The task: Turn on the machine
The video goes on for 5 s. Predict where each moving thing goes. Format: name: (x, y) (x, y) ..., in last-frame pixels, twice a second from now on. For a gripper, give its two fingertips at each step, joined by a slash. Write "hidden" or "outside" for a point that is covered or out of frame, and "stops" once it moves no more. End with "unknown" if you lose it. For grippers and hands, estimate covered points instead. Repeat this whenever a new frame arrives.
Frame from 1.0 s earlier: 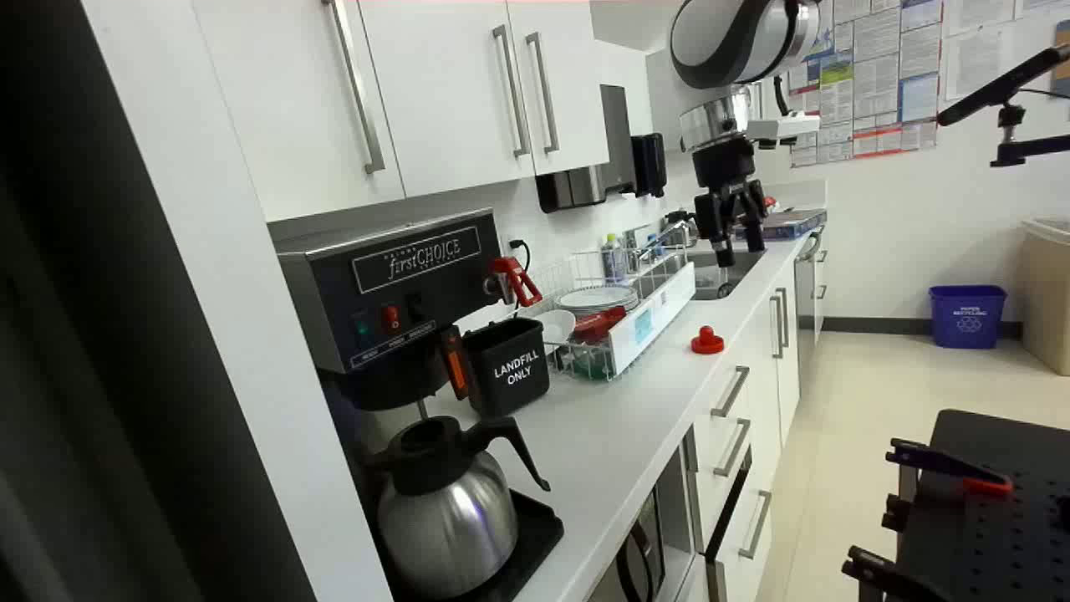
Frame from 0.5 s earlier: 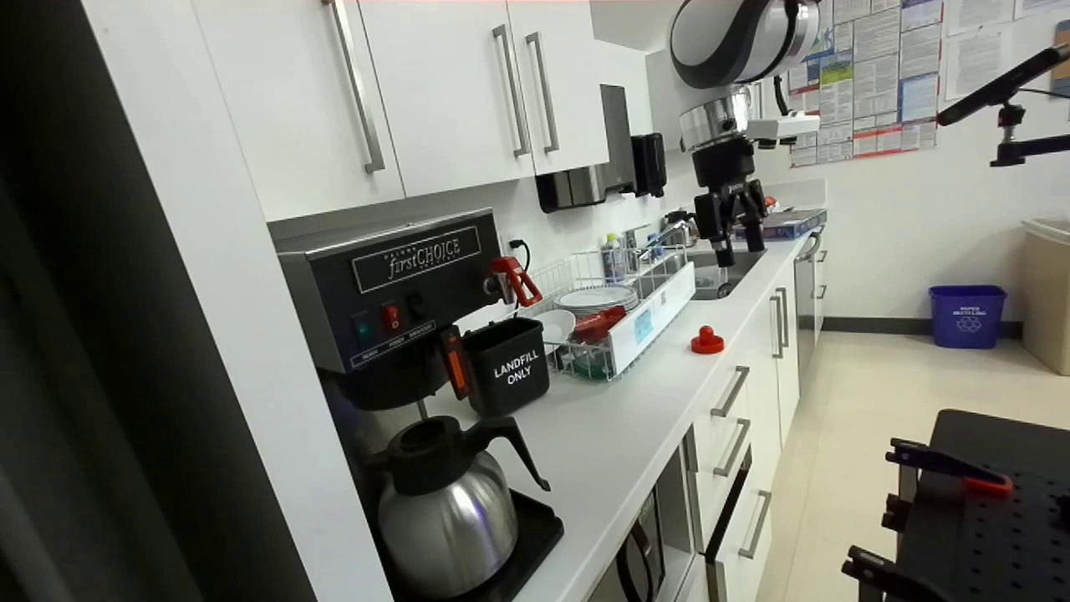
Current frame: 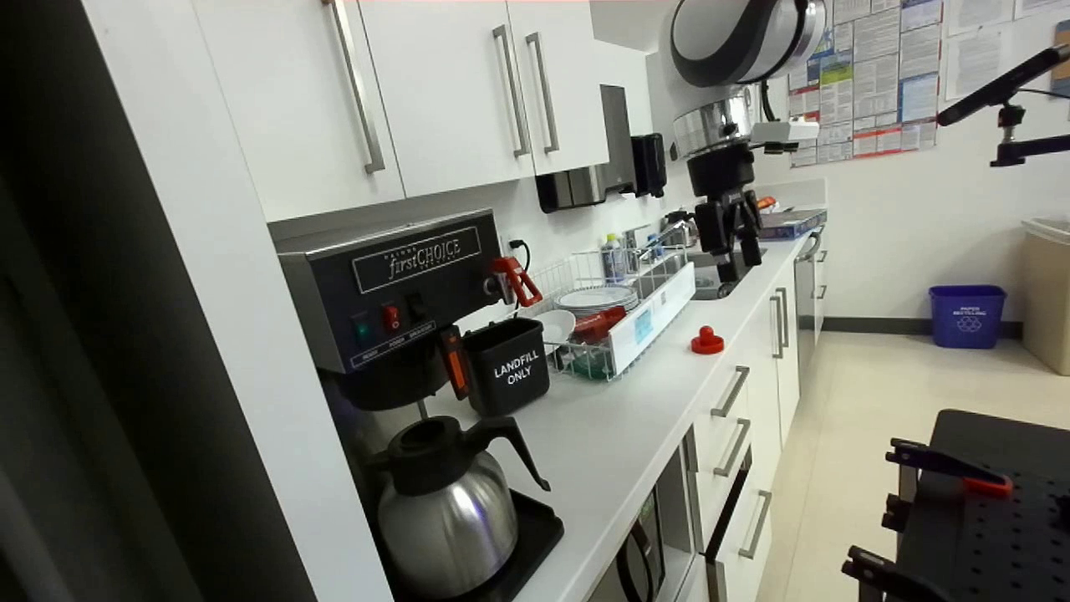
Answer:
gripper: (752, 264)/(731, 279) (725, 277)/(707, 290) (725, 279)/(708, 293) (706, 326)/(685, 362) (694, 334)/(669, 374) (639, 347)/(615, 384) (536, 332)/(523, 341) (492, 320)/(491, 321) (482, 309)/(481, 309) (447, 301)/(446, 301) (428, 314)/(427, 314)

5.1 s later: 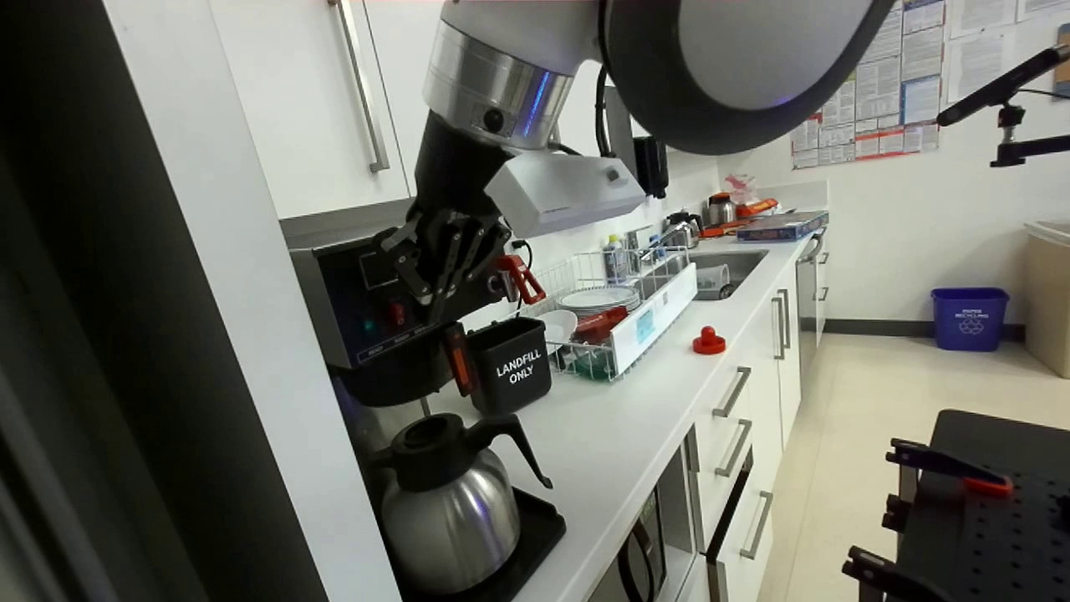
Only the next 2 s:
gripper: (425, 314)/(424, 314) (411, 321)/(410, 321) (408, 317)/(407, 317) (402, 305)/(401, 305) (389, 291)/(388, 292)

